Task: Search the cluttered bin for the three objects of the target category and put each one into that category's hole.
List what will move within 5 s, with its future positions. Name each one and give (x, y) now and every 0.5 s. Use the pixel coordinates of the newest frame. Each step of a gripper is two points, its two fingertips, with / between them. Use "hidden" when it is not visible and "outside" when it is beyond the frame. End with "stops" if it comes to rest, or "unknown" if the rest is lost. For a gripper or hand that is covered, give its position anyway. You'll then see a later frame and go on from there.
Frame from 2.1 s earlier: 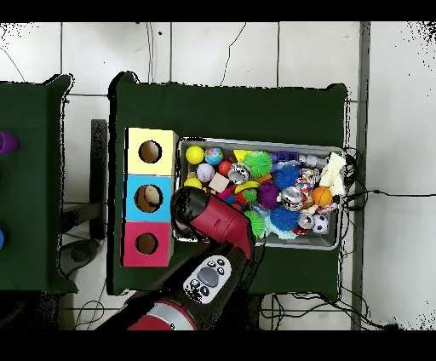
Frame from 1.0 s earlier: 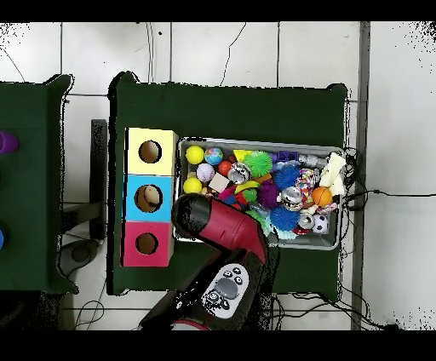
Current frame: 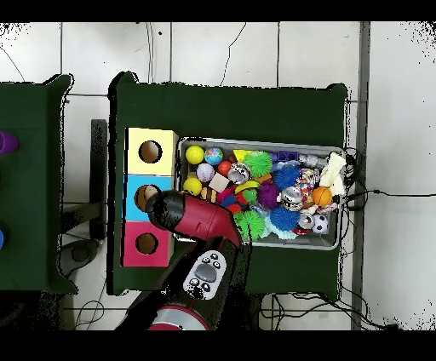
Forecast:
gripper: (195, 203)/(203, 213) (191, 204)/(198, 214) (193, 204)/(200, 213) (194, 202)/(201, 212) (194, 202)/(201, 211) (195, 201)/(201, 209) (198, 204)/(198, 204) (198, 203)/(198, 203) (198, 203)/(198, 203) (196, 203)/(196, 203) (192, 203)/(192, 203)

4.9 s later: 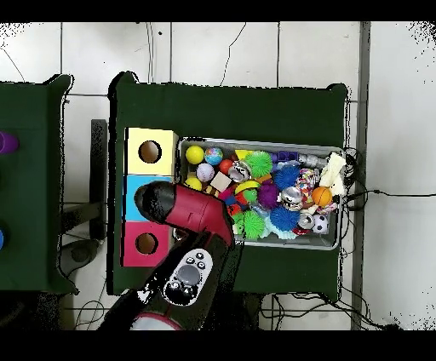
small pale yellow toy: hidden hidden hidden (162, 200) (161, 208) (169, 217) (173, 225) (161, 235) (156, 238) stops
gripper: (194, 204)/(194, 204) (186, 194)/(186, 194) (183, 191)/(183, 191) (166, 194)/(166, 194) (156, 207)/(156, 207) (168, 216)/(168, 216) (176, 224)/(176, 224) (161, 237)/(161, 237) (157, 239)/(157, 239) (159, 236)/(159, 236) (155, 235)/(155, 235)

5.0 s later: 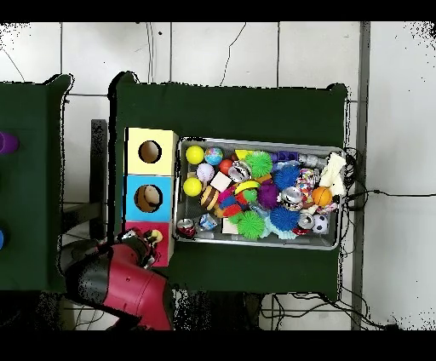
small pale yellow toy: (155, 236) (148, 237) (149, 240) (150, 242) (150, 242) (150, 242) hidden hidden hidden hidden hidden
gripper: (155, 235)/(155, 235) (149, 237)/(149, 237) (151, 240)/(151, 240) (155, 244)/(155, 244) (154, 245)/(154, 245) (152, 240)/(155, 244) (149, 236)/(156, 245) (151, 239)/(153, 242) (152, 241)/(152, 241) (154, 242)/(154, 242) (150, 251)/(150, 251)

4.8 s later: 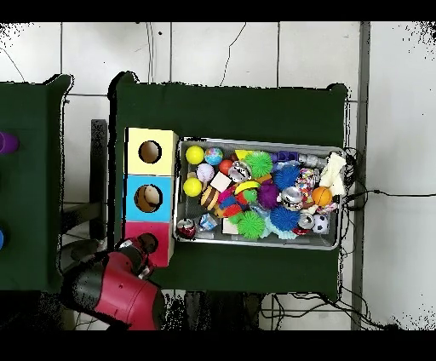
gripper: (152, 248)/(152, 248) (146, 249)/(146, 249) (162, 236)/(162, 236) (191, 216)/(191, 216) (200, 207)/(200, 207) (211, 191)/(211, 191) (222, 173)/(222, 173) (223, 169)/(223, 169) (222, 169)/(222, 169) (234, 171)/(234, 171) (251, 172)/(251, 172)

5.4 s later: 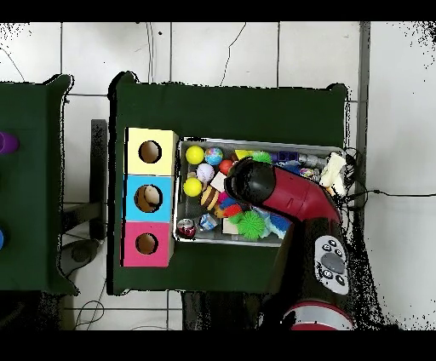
small red ball: (226, 166) (226, 166) (226, 166) (226, 166) (226, 166) (226, 166) (226, 166) (226, 167) (225, 168) (221, 171) (216, 173)
pale wooden cube: (221, 181) (221, 181) (221, 181) (221, 181) (221, 181) (221, 181) (220, 181) (220, 182) (219, 183) (216, 186) (213, 190)
toy burger: (209, 198) (209, 198) (209, 198) (209, 198) (209, 198) (209, 198) (209, 198) (209, 198) (208, 200) (206, 203) (203, 207)
gripper: (255, 173)/(255, 173) (249, 172)/(249, 172) (248, 173)/(248, 173) (253, 176)/(253, 176) (261, 175)/(261, 175) (264, 170)/(264, 170) (265, 164)/(265, 164) (263, 161)/(263, 161) (258, 160)/(258, 160) (250, 160)/(250, 160) (236, 163)/(236, 163)

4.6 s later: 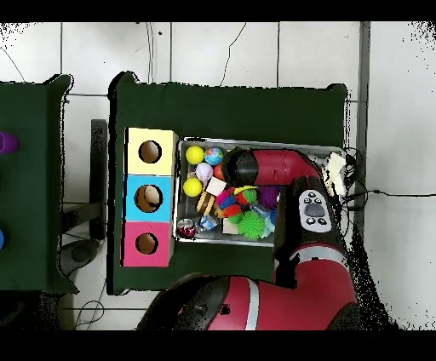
small red ball: (221, 171) (215, 174) hidden hidden hidden hidden (210, 176) stops
white baseball: (204, 172) (199, 173) (194, 172) (193, 172) (193, 172) (193, 171) stops
globe ball: (213, 156) (212, 157) (207, 159) stops
gripper: (249, 160)/(249, 160) (236, 163)/(236, 163) (223, 163)/(223, 163) (220, 167)/(220, 167) (220, 169)/(220, 169) (220, 169)/(220, 169) (224, 172)/(224, 172) (237, 171)/(237, 171) (260, 172)/(260, 172) (277, 173)/(277, 173) (285, 171)/(285, 171)

